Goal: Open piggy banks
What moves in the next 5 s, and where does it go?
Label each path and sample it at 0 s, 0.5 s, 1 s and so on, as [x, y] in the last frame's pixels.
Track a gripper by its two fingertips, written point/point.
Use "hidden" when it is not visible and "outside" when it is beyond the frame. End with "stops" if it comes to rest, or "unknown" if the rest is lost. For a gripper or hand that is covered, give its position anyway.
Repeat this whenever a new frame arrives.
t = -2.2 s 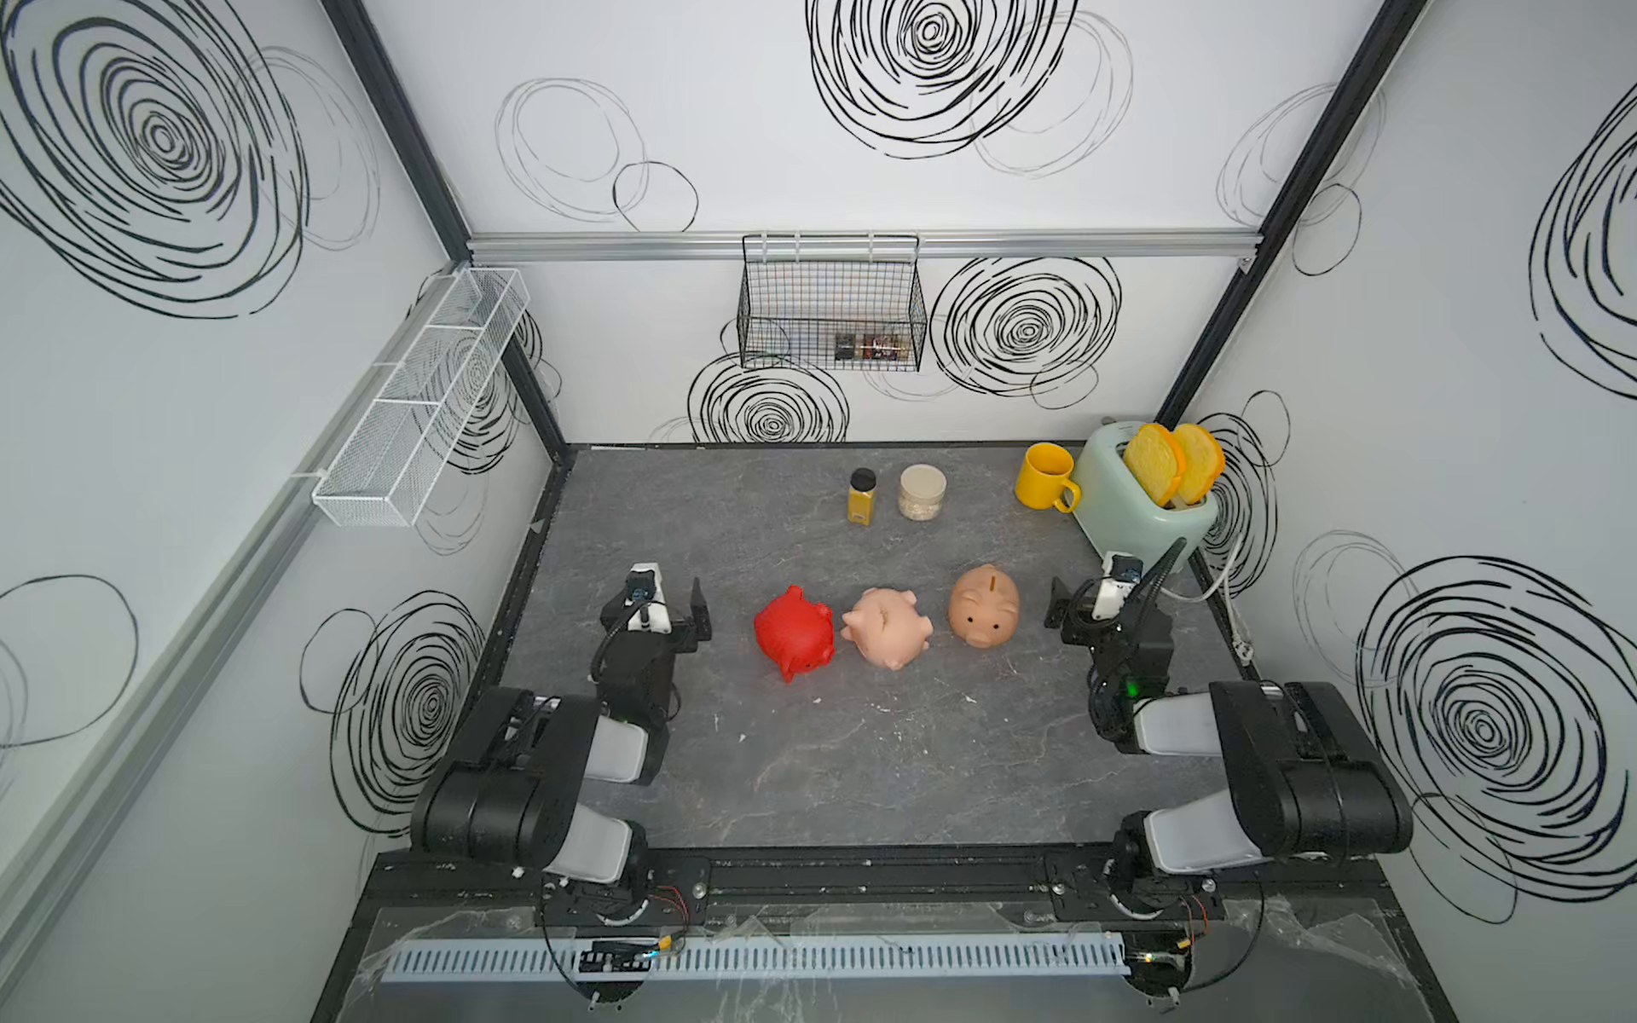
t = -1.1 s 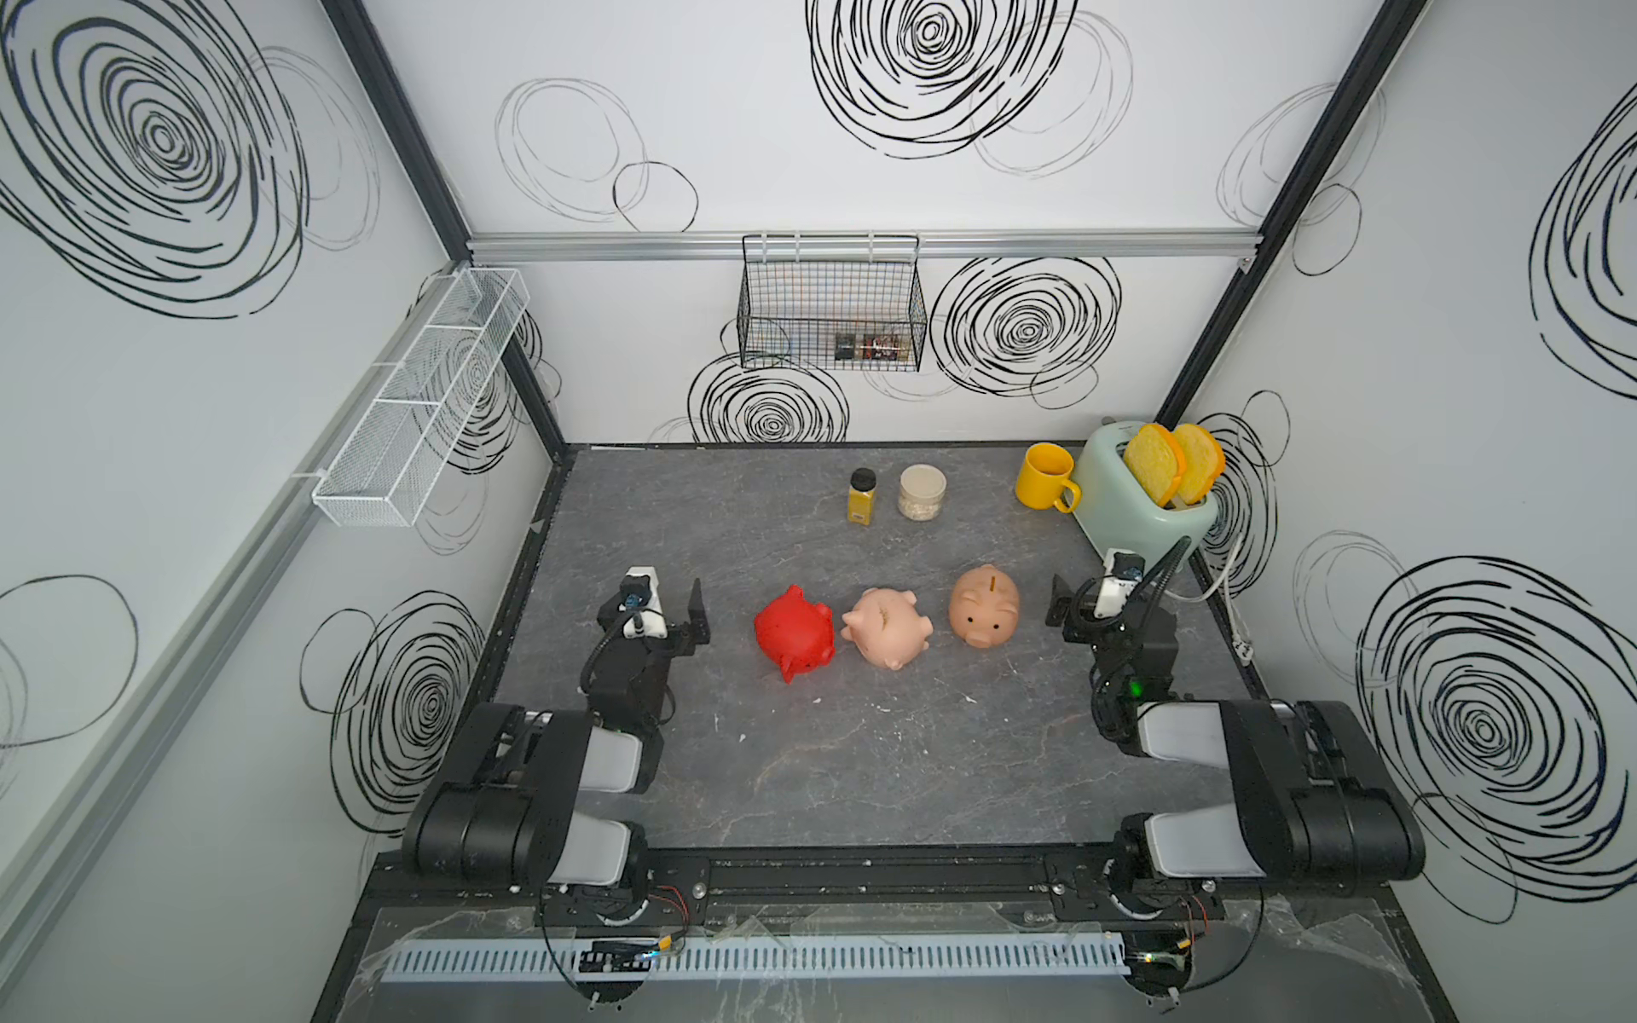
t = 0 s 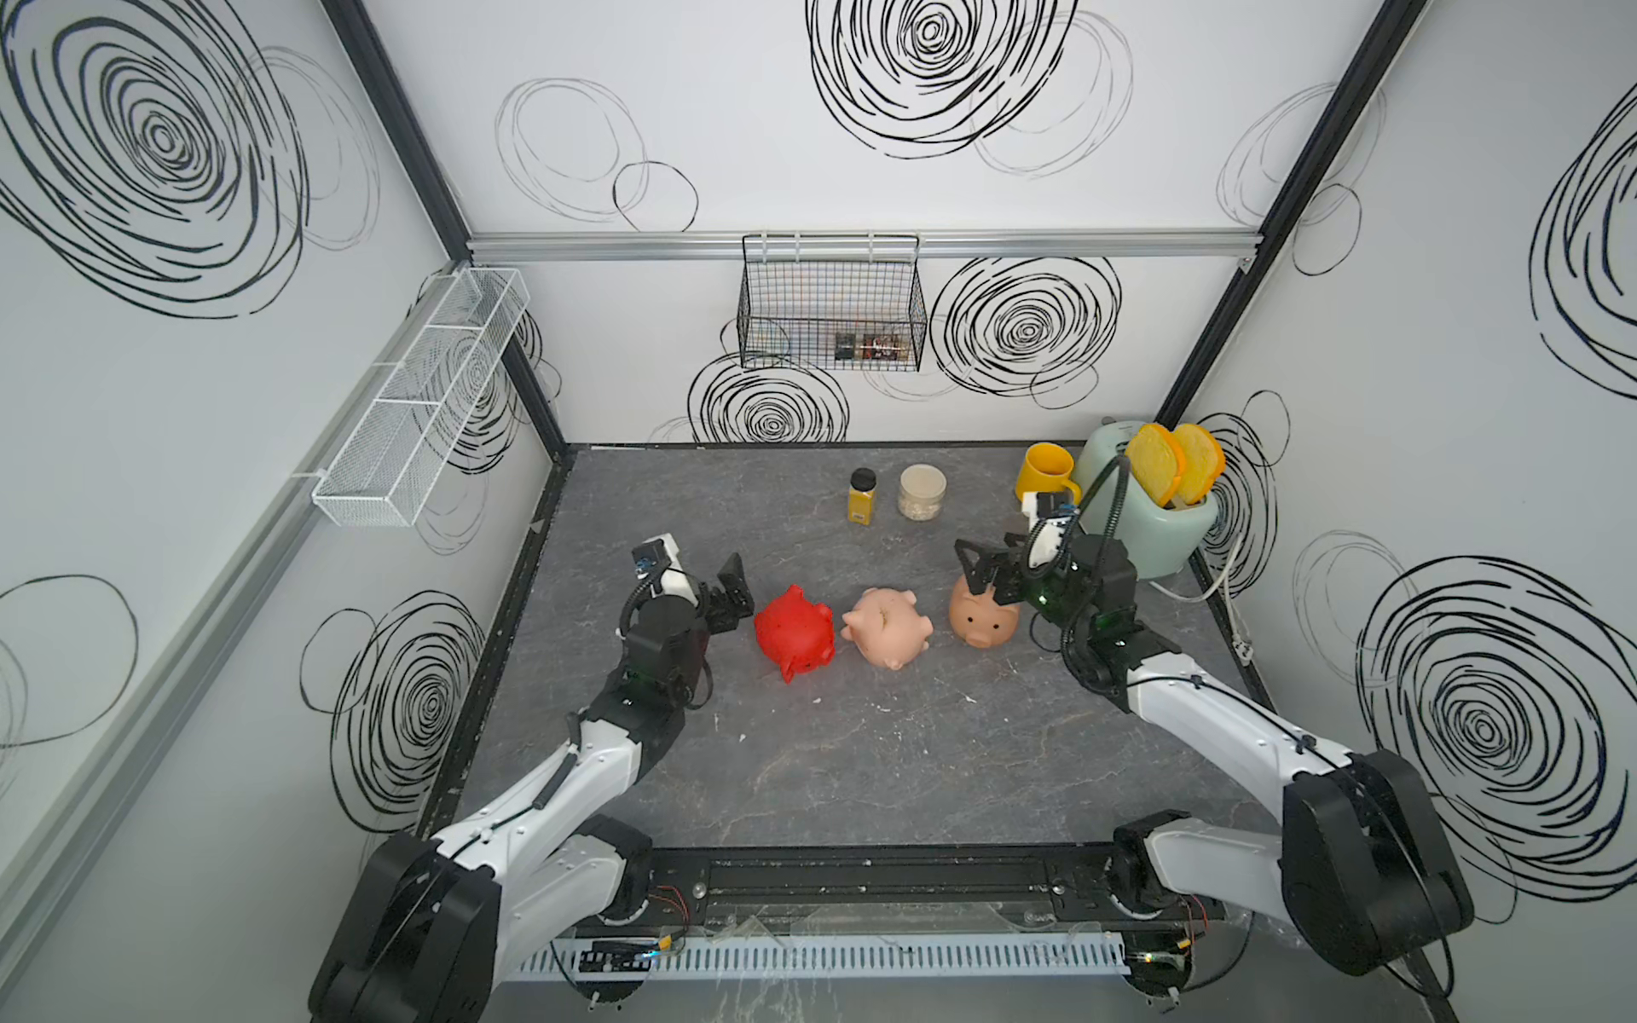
pink piggy bank: [888, 627] hidden hidden hidden hidden hidden hidden hidden hidden [949, 563] [949, 563]
robot's left gripper: [677, 573]/[735, 557] [738, 615]/[793, 609] [721, 657]/[768, 644] [705, 675]/[753, 655] [697, 680]/[742, 654] [713, 677]/[759, 658] [716, 670]/[763, 651] [731, 663]/[777, 647] [738, 657]/[784, 641] [744, 646]/[790, 629] [750, 637]/[796, 618]
robot's right gripper: [956, 544]/[1004, 537] [869, 626]/[904, 605] [837, 653]/[865, 638] [841, 654]/[867, 643] [874, 625]/[899, 618] [902, 596]/[928, 592] [897, 583]/[923, 580] [868, 612]/[891, 604] [846, 607]/[869, 597] [825, 606]/[849, 593] [827, 624]/[851, 610]

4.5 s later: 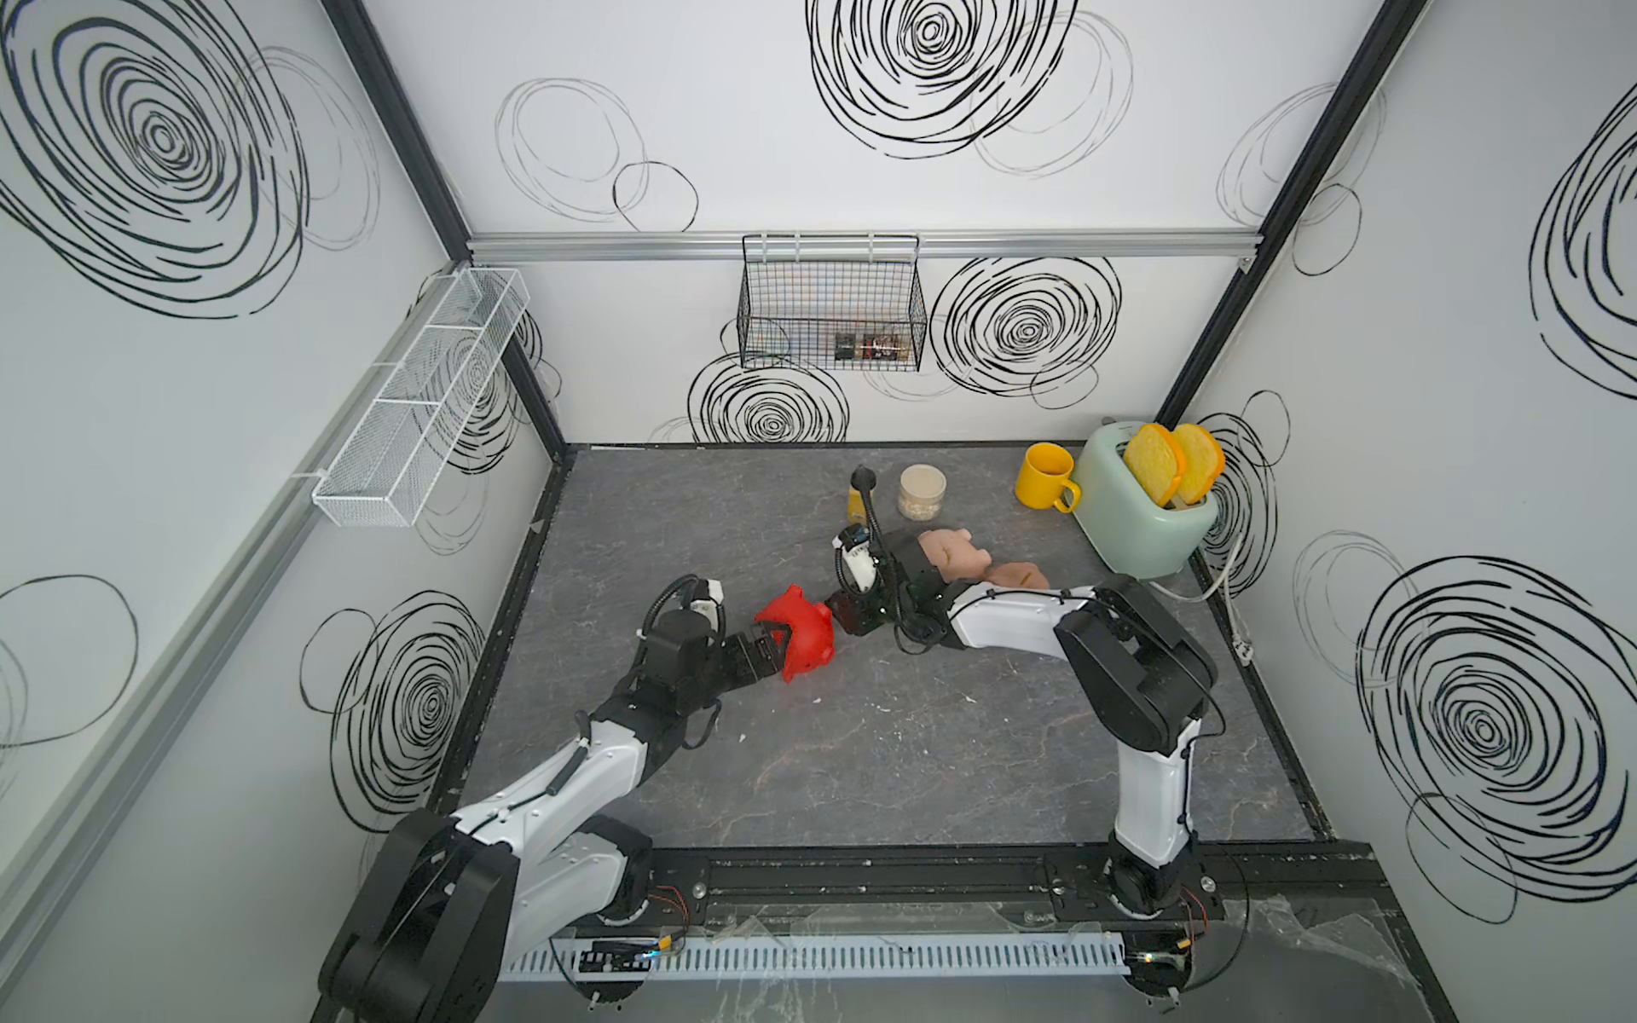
robot's left gripper: [744, 646]/[790, 629] [750, 637]/[796, 618] [735, 622]/[781, 602] [733, 607]/[780, 592] [740, 616]/[785, 604] [749, 619]/[793, 609] [758, 615]/[800, 608] [761, 618]/[804, 611] [762, 614]/[803, 605] stops
robot's right gripper: [825, 606]/[849, 593] [827, 624]/[851, 610] [827, 639]/[851, 625] [817, 645]/[841, 631] [817, 649]/[840, 635] [826, 642]/[850, 630] [824, 643]/[847, 631] [821, 645]/[844, 633] [830, 645]/[852, 636] [833, 631]/[846, 634] [829, 634]/[836, 640]

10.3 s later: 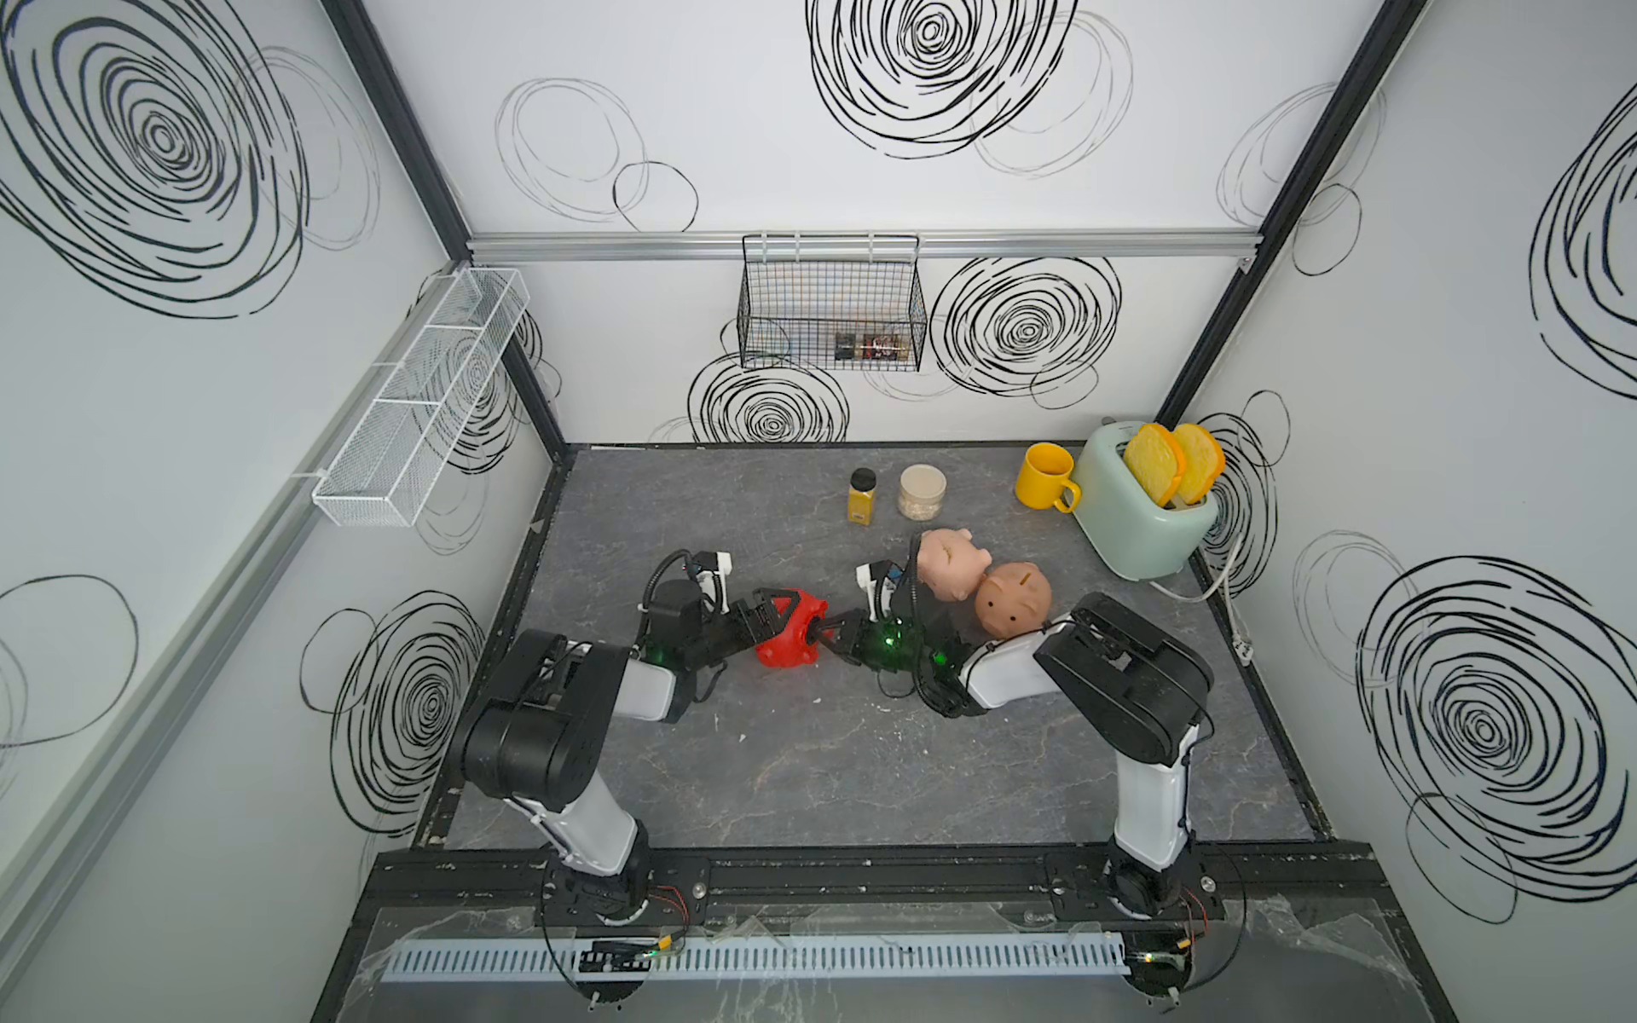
red piggy bank: [788, 627] [788, 627] [788, 627] [788, 629] [789, 634] [793, 638] [798, 642] [800, 644] [806, 653] stops
robot's right gripper: [810, 629]/[811, 630] [810, 630]/[812, 630] [810, 631]/[812, 630] [809, 633]/[811, 632] [807, 639]/[808, 638] [811, 646]/[813, 645] [818, 654]/[821, 653] [824, 657]/[826, 655] stops

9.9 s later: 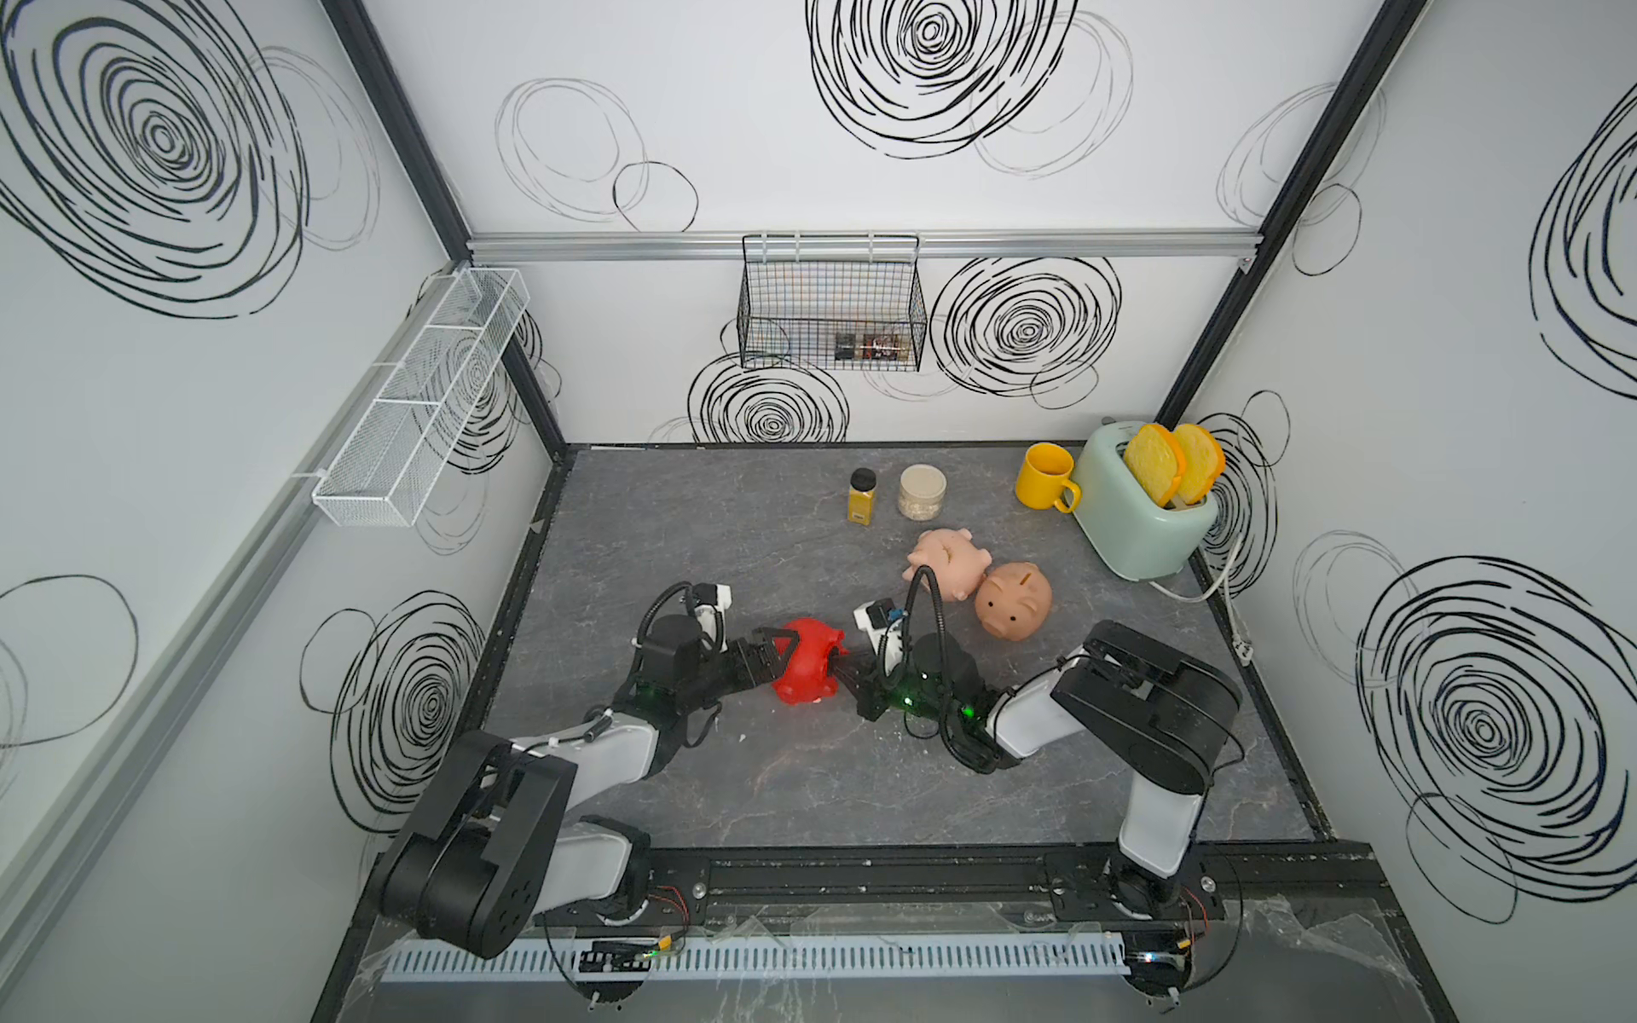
robot's left gripper: [760, 650]/[799, 638] [774, 643]/[813, 633] [779, 638]/[819, 629] [782, 635]/[821, 627] [785, 633]/[823, 627] [785, 633]/[824, 627] [798, 632]/[839, 630] stops
robot's right gripper: [828, 665]/[830, 663] [825, 667]/[827, 666] [824, 667]/[826, 666] [825, 669]/[826, 667] [832, 674]/[833, 672] [838, 683]/[840, 680] [861, 707]/[863, 706] [908, 701]/[910, 700] [970, 727]/[973, 727] [976, 740]/[979, 740] [969, 746]/[986, 744]

